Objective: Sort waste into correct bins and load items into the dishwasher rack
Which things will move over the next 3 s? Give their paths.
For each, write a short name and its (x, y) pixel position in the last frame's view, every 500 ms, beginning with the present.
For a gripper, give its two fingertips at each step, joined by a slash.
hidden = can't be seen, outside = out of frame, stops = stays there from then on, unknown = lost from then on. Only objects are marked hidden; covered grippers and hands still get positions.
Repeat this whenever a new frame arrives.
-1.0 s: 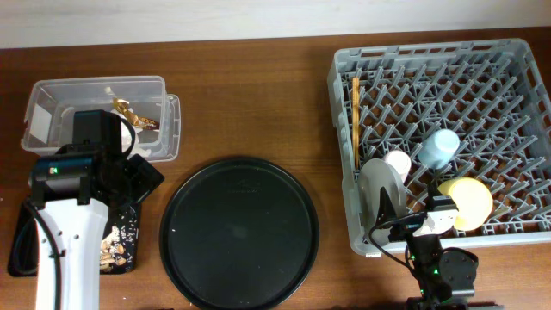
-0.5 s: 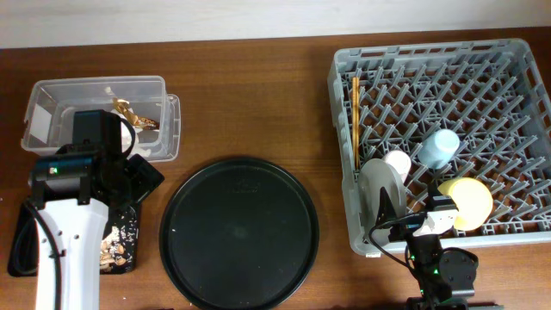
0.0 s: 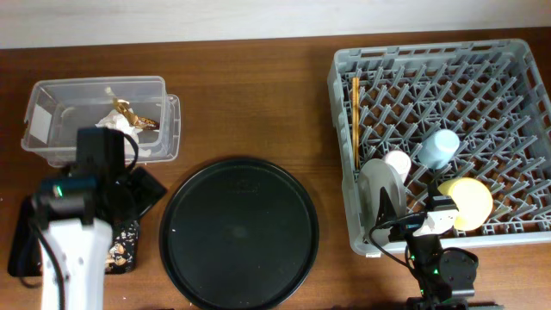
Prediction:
robot's left gripper: (115, 233)/(153, 195) (143, 213)/(178, 195) (140, 199)/(184, 194) (140, 198)/(189, 198) stops

